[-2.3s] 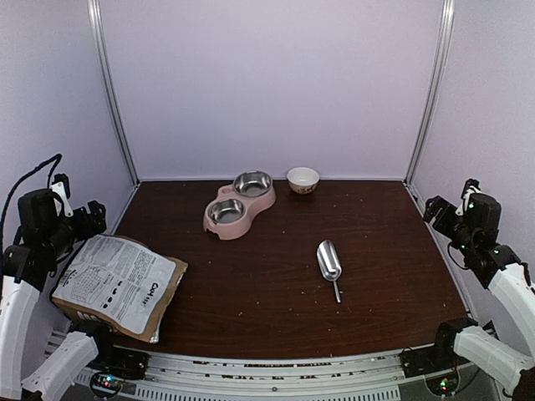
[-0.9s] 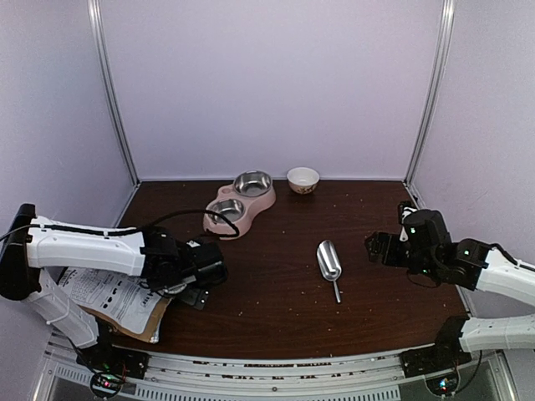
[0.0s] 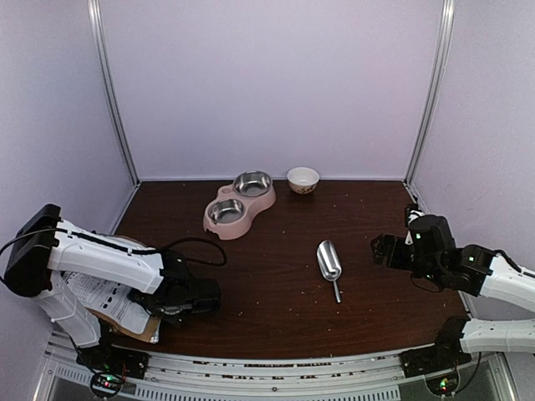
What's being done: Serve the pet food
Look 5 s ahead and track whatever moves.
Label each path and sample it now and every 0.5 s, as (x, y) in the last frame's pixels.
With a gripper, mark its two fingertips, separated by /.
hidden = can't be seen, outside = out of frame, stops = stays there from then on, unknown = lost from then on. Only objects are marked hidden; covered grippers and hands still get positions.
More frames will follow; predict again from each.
brown and white dog food bag: (119, 287) (118, 287) (124, 288) (165, 294) (220, 290) (247, 279) (254, 274) (256, 270) (255, 271) stops
robot's left gripper: (138, 292)/(168, 311) (148, 298)/(154, 301) (152, 292)/(152, 292) (214, 293)/(215, 293) (276, 282)/(277, 282) (275, 241)/(275, 241) (268, 235)/(269, 235) (265, 225)/(266, 225) (253, 226)/(254, 226) (217, 188)/(228, 185) (214, 206)/(229, 204)
robot's right gripper: (372, 243)/(403, 249) (373, 243)/(403, 248) (375, 241)/(406, 247) (378, 241)/(409, 247) (378, 242)/(409, 248) (377, 243)/(408, 250) (377, 244)/(408, 250) (378, 246)/(409, 252) (378, 246)/(409, 252) (366, 246)/(395, 251) (336, 223)/(361, 228)

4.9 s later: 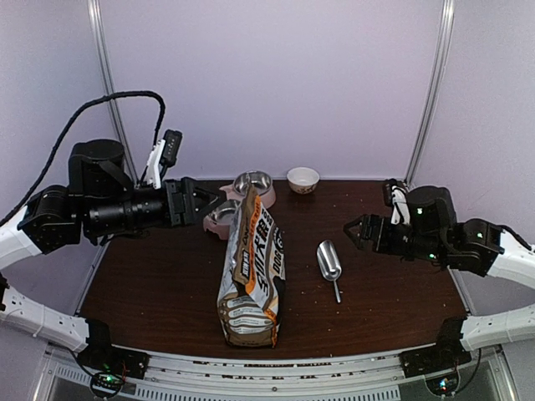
robot's left gripper: (209, 198)/(225, 195) (228, 224)/(242, 223) (231, 231)/(238, 230) (236, 231)/(238, 231) (246, 232)/(247, 232) (251, 231)/(252, 231) (252, 232)/(252, 231) (252, 232)/(252, 232) (247, 231)/(247, 231) stops
robot's right gripper: (345, 229)/(371, 233) (322, 230)/(347, 233) (322, 230)/(347, 233) (319, 229)/(342, 232) (295, 223)/(317, 227) (250, 221)/(274, 223) (237, 234)/(258, 234) (239, 241)/(252, 241) (242, 240)/(250, 241) (240, 242)/(247, 243) (255, 253)/(255, 253)

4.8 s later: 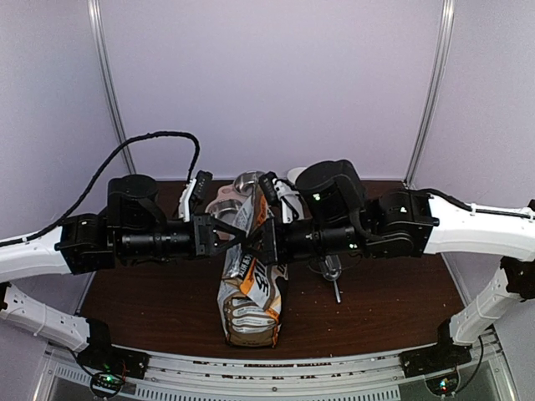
robot's left gripper: (244, 236)/(244, 236) (239, 231)/(239, 231) (236, 232)/(236, 232) (240, 232)/(240, 232) (241, 233)/(241, 233) (243, 235)/(244, 235) (240, 236)/(240, 236) (234, 235)/(234, 235) (237, 232)/(239, 232) (243, 231)/(254, 229) (242, 240)/(253, 240)
robot's right gripper: (245, 246)/(245, 246) (264, 257)/(268, 257) (254, 225)/(269, 226) (246, 222)/(261, 222) (242, 221)/(255, 222) (240, 224)/(246, 225) (245, 225)/(245, 225) (248, 226)/(248, 226) (254, 224)/(254, 224) stops

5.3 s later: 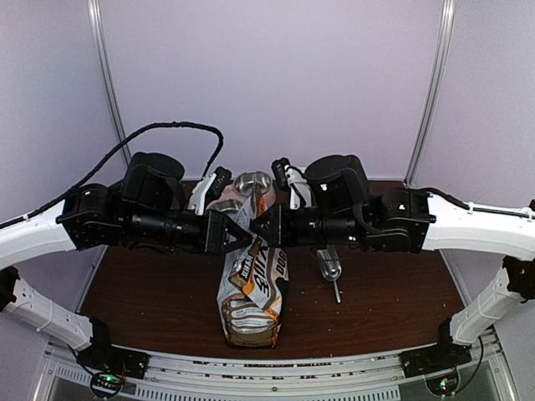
robot's left gripper: (245, 240)/(251, 240) (241, 243)/(248, 243) (243, 244)/(244, 244) (243, 239)/(243, 239) (244, 237)/(244, 237) (243, 237)/(243, 237) (244, 236)/(244, 236) (242, 239)/(242, 239) (238, 240)/(238, 240) (236, 238)/(236, 238) (231, 234)/(231, 234)
robot's right gripper: (254, 225)/(254, 225) (250, 229)/(250, 229) (245, 230)/(245, 230) (250, 225)/(256, 225) (274, 228)/(291, 227) (258, 241)/(272, 241) (247, 233)/(258, 234) (244, 235)/(250, 236) (244, 237)/(244, 237) (246, 237)/(246, 237) (255, 238)/(255, 238)

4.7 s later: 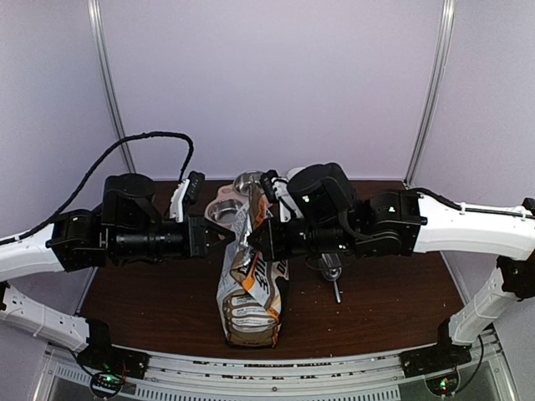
robot's left gripper: (233, 236)/(233, 236) (227, 231)/(230, 231) (213, 230)/(236, 228) (205, 223)/(228, 219) (205, 225)/(226, 221) (222, 229)/(236, 227) (217, 230)/(234, 228) (225, 234)/(234, 233) (236, 236)/(236, 236) stops
robot's right gripper: (252, 238)/(253, 238) (248, 236)/(248, 236) (231, 235)/(231, 235) (229, 235)/(229, 235) (229, 236)/(229, 236) (232, 238)/(232, 238) (233, 238)/(233, 238) (234, 240)/(234, 240) (237, 243)/(237, 243) (239, 241)/(240, 241) (243, 242)/(243, 242)

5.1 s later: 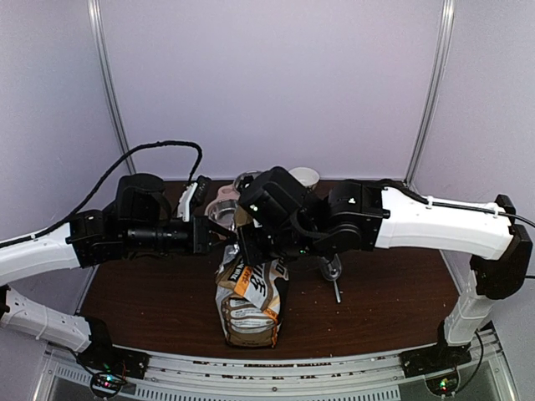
robot's left gripper: (234, 238)/(234, 237) (231, 236)/(232, 236) (231, 234)/(231, 234) (240, 230)/(240, 230) (241, 229)/(241, 229) (241, 230)/(242, 230) (240, 230)/(240, 230) (238, 230)/(238, 230) (234, 234)/(235, 234) (225, 232)/(231, 232) (237, 225)/(251, 226)
robot's right gripper: (246, 241)/(247, 241) (269, 243)/(269, 243) (282, 235)/(282, 235) (248, 230)/(259, 229) (237, 239)/(247, 239) (236, 242)/(238, 242) (240, 243)/(241, 243) (244, 245)/(244, 245) (247, 248)/(248, 248) (258, 246)/(259, 246) (249, 240)/(250, 240)

